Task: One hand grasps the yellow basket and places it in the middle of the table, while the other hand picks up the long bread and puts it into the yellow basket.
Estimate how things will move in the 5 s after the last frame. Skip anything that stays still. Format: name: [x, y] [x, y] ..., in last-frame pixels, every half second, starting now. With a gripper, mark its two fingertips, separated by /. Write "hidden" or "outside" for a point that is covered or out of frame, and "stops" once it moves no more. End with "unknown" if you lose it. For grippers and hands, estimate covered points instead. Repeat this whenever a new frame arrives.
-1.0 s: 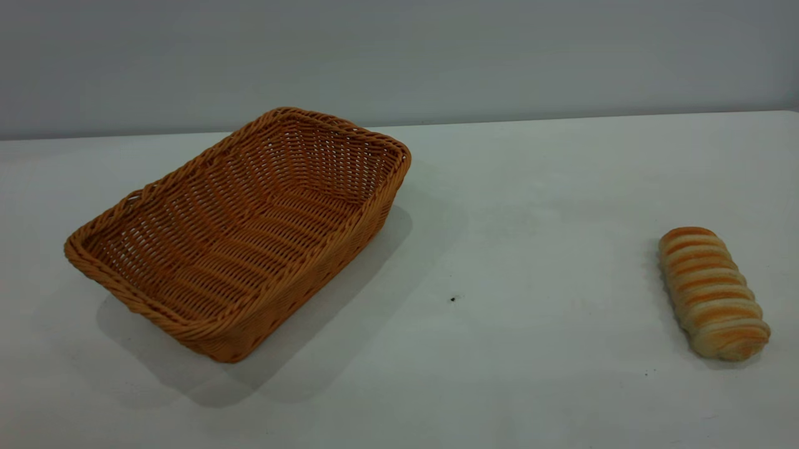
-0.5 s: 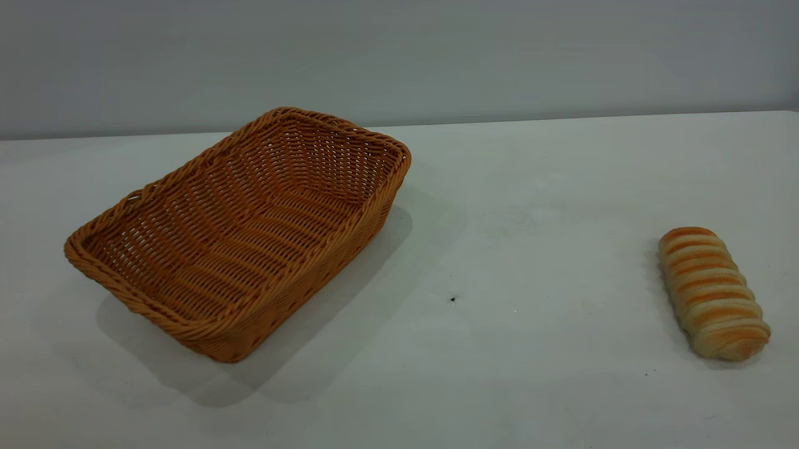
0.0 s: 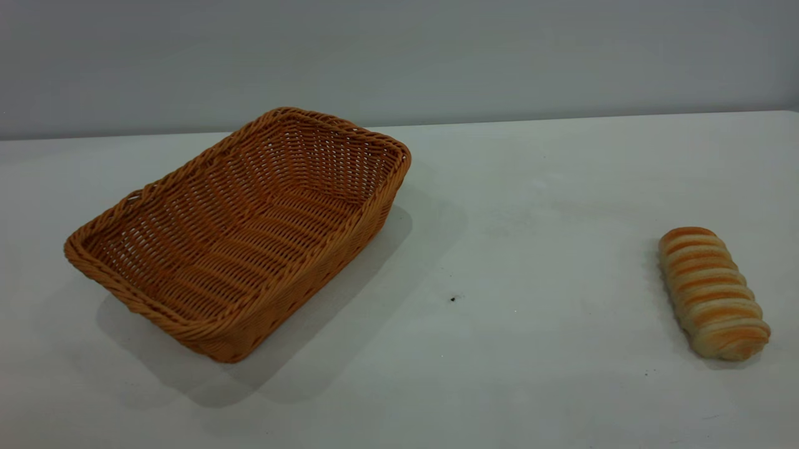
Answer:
yellow-brown wicker basket: [241, 233] [241, 233] [241, 233] [241, 233] [241, 233] [241, 233] [241, 233] [241, 233] [241, 233] [246, 231] [266, 223]
robot's left gripper: outside outside outside outside outside outside outside/[44, 238] [57, 270]/[118, 231] [75, 301]/[134, 263] [109, 314]/[161, 276] [149, 289]/[159, 281]

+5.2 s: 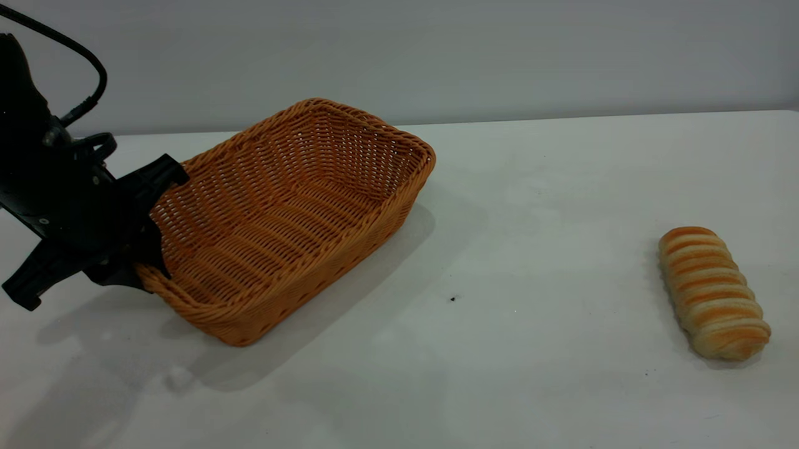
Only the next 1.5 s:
yellow-brown wicker basket: [272, 221] [298, 186] [346, 190] [387, 224]
robot's left gripper: [152, 283]/[160, 276] [155, 215]/[164, 208] [200, 209]/[211, 205] [237, 219]/[248, 216]

